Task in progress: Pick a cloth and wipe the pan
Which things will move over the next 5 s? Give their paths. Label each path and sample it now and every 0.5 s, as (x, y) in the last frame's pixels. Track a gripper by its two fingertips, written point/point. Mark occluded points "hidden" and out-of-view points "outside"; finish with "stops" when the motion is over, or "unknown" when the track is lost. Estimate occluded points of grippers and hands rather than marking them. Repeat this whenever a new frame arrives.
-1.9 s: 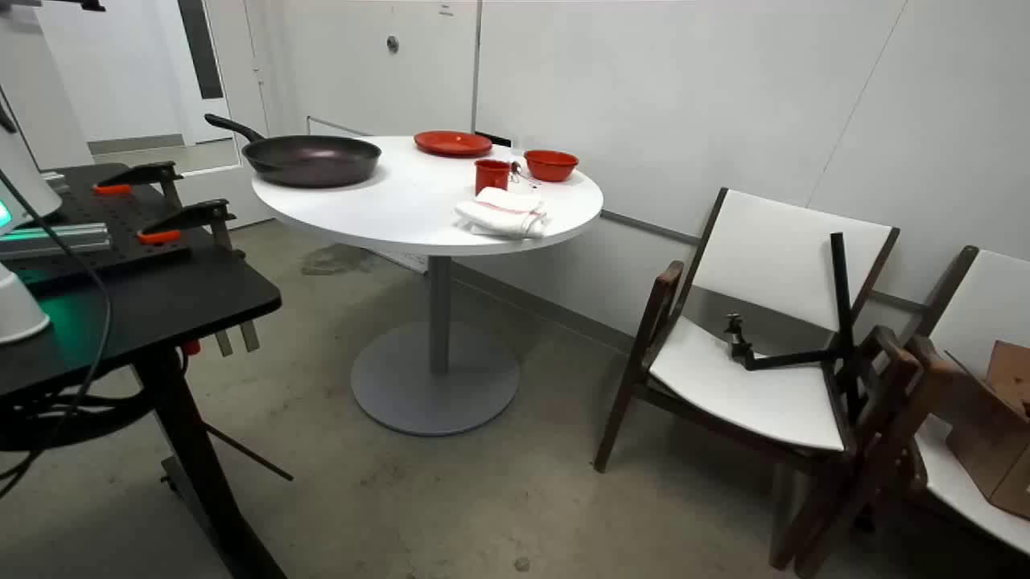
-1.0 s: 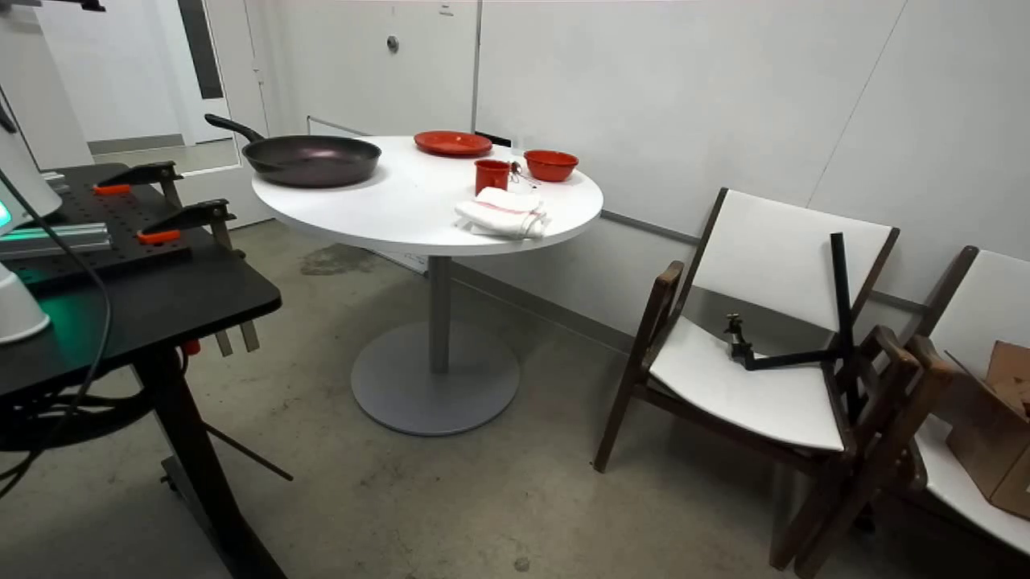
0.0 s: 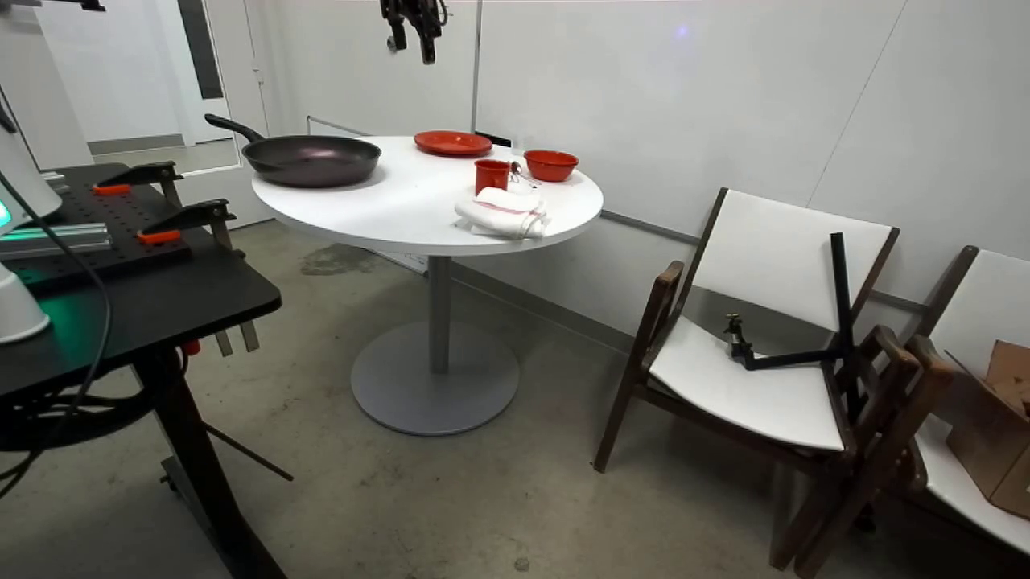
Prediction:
gripper: (430, 65)/(403, 52) (455, 111)/(431, 97) (460, 143)/(434, 135) (462, 151)/(431, 151) (463, 153)/(427, 159) (484, 159)/(446, 170) (491, 172)/(455, 182) (490, 188)/(454, 196) (487, 204)/(451, 211) (495, 207)/(458, 213) (492, 210)/(464, 215)

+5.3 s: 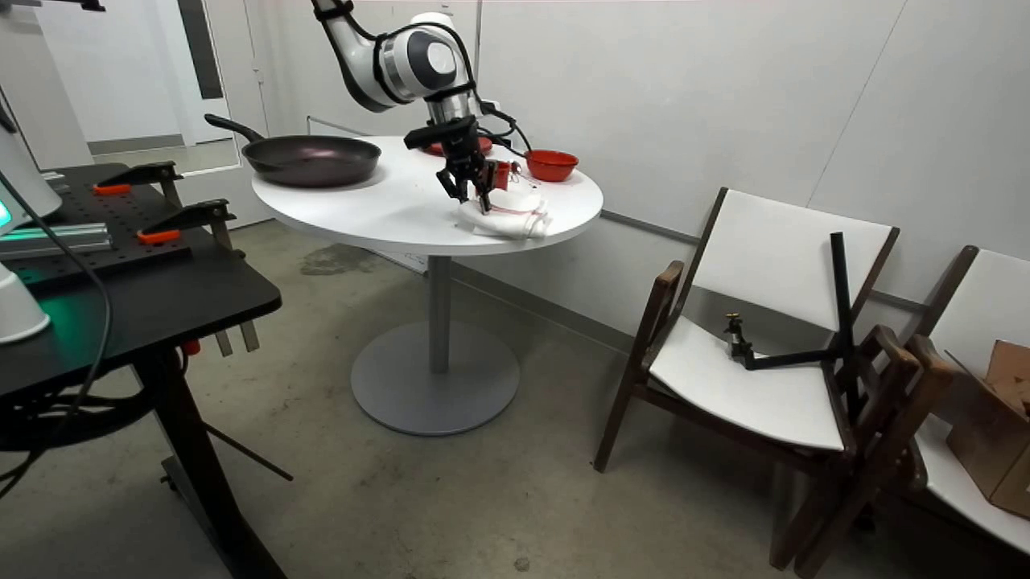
white cloth with red stripe: (500, 217) (491, 198) (482, 180) (452, 150) (408, 113) (364, 76) (340, 84) (332, 109) (316, 124) (302, 136) (299, 139)
gripper: (487, 213)/(470, 216) (481, 213)/(479, 213) (478, 175)/(475, 175) (460, 107)/(458, 107) (410, 52)/(407, 52) (363, 42)/(360, 42) (341, 56)/(338, 55) (333, 85)/(330, 85) (319, 103)/(316, 103) (303, 119)/(301, 119) (303, 120)/(301, 119)

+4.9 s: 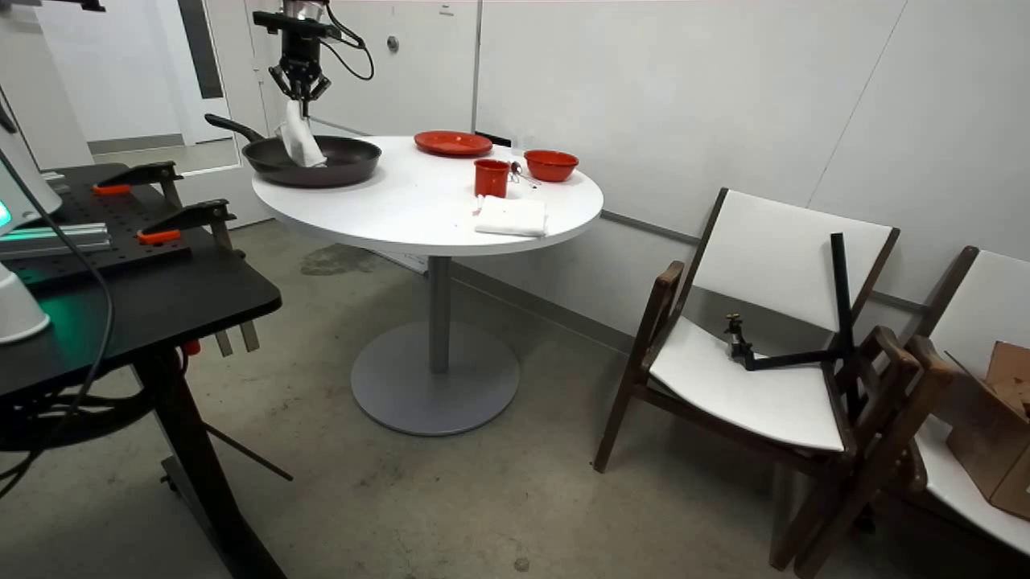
white cloth with red stripe: (299, 137) (298, 144) (296, 152) (306, 154) (318, 154) (326, 153) (328, 153) (302, 150) (288, 153) stops
gripper: (304, 120)/(301, 119) (303, 129)/(301, 129) (304, 151)/(301, 151) (307, 157)/(304, 157) (330, 155)/(327, 155) (355, 158)/(352, 157) (334, 153)/(332, 153) (303, 151)/(300, 150) (289, 156)/(286, 156) (295, 162)/(293, 161) (301, 165)/(299, 164)

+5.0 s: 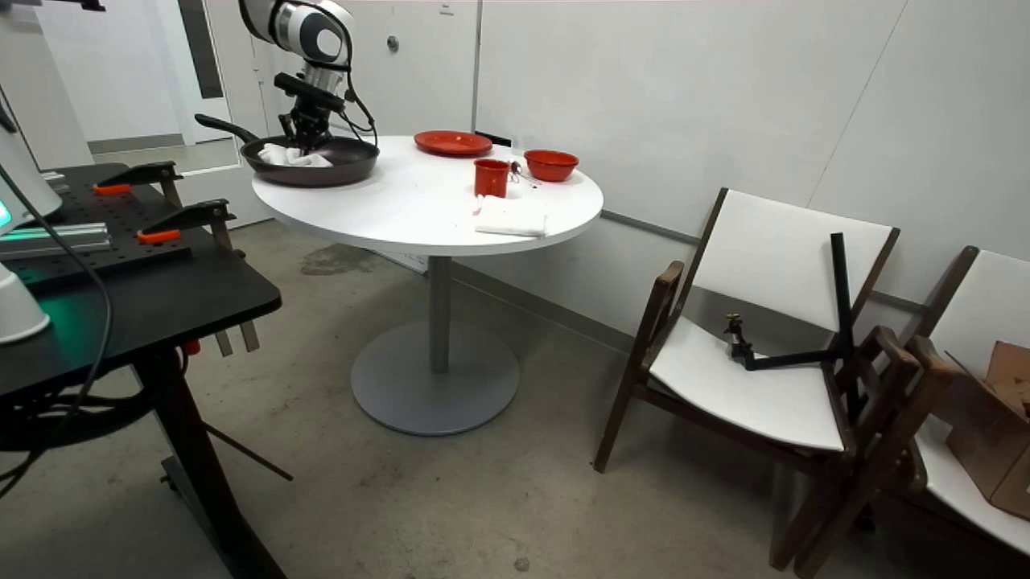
white cloth with red stripe: (291, 156) (291, 158) (290, 158) (297, 156) (311, 154) (321, 150) (326, 148) (328, 149) (325, 150) (319, 152) (314, 154)
gripper: (301, 165)/(299, 164) (299, 166)/(296, 165) (297, 165)/(295, 164) (300, 161)/(297, 160) (317, 152)/(315, 152) (325, 144)/(323, 144) (331, 141)/(328, 141) (336, 149)/(334, 149) (336, 151)/(333, 151) (333, 153)/(331, 152) (323, 155)/(320, 155)

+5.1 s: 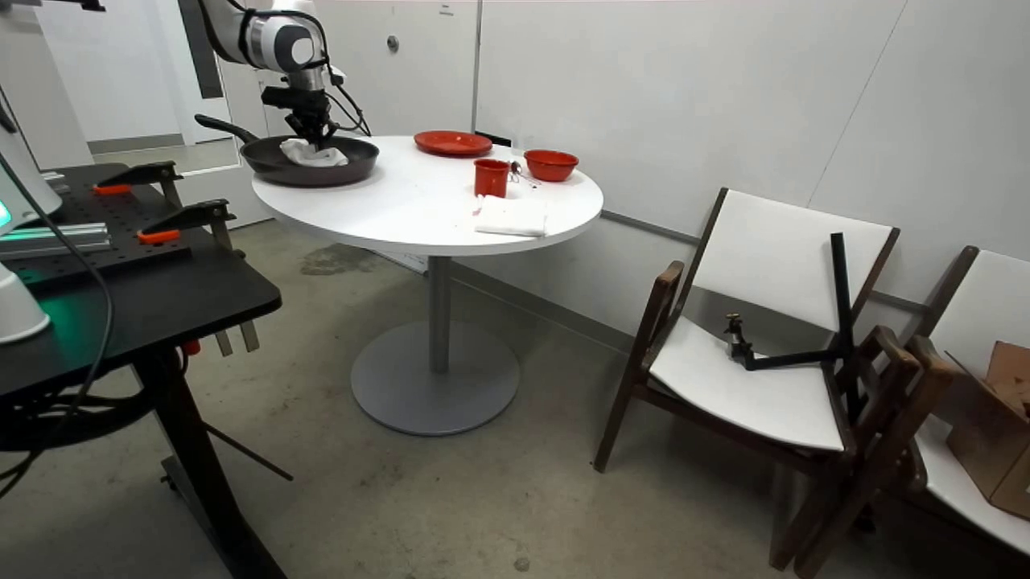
white cloth with red stripe: (312, 154) (293, 157) (287, 158) (287, 159) (288, 159) (300, 159) (313, 158) (330, 156) (341, 153) stops
gripper: (319, 156)/(316, 156) (303, 161)/(300, 161) (289, 167)/(287, 167) (289, 168)/(287, 168) (297, 169)/(294, 168) (305, 167)/(303, 167) (320, 163)/(318, 163) (340, 159)/(337, 159) (352, 151)/(350, 151) (348, 148)/(346, 148) (349, 139)/(347, 139)

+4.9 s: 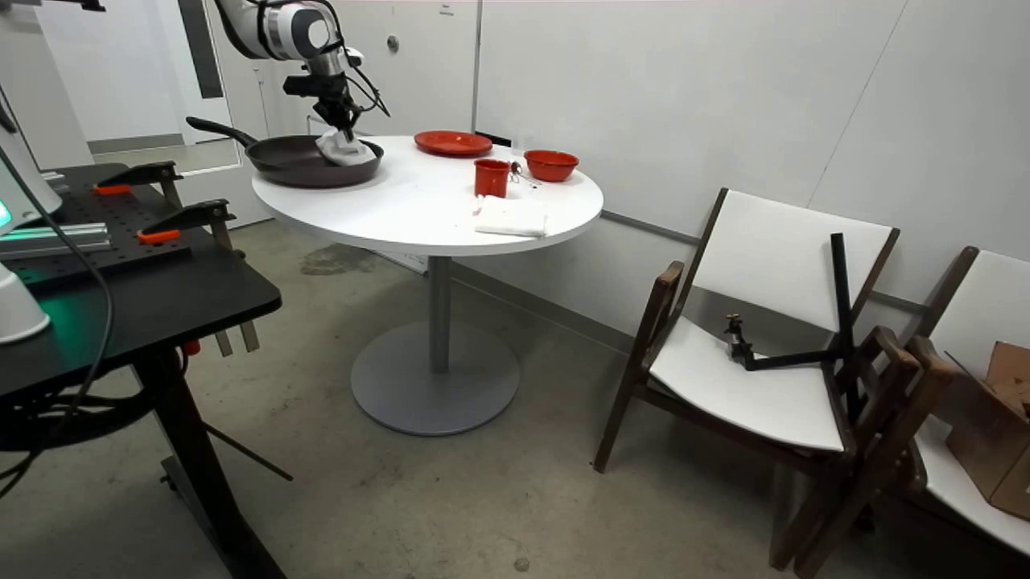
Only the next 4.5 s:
white cloth with red stripe: (344, 148) (346, 140) (339, 134) (333, 129) (356, 117) (375, 119) (389, 117) (394, 116) (416, 120) (439, 124)
gripper: (349, 141)/(347, 141) (346, 124)/(343, 124) (338, 115)/(336, 115) (329, 106)/(327, 105) (350, 95)/(348, 94) (370, 95)/(368, 93) (384, 93)/(383, 91) (383, 93)/(382, 91) (398, 98)/(396, 96) (431, 100)/(430, 98)

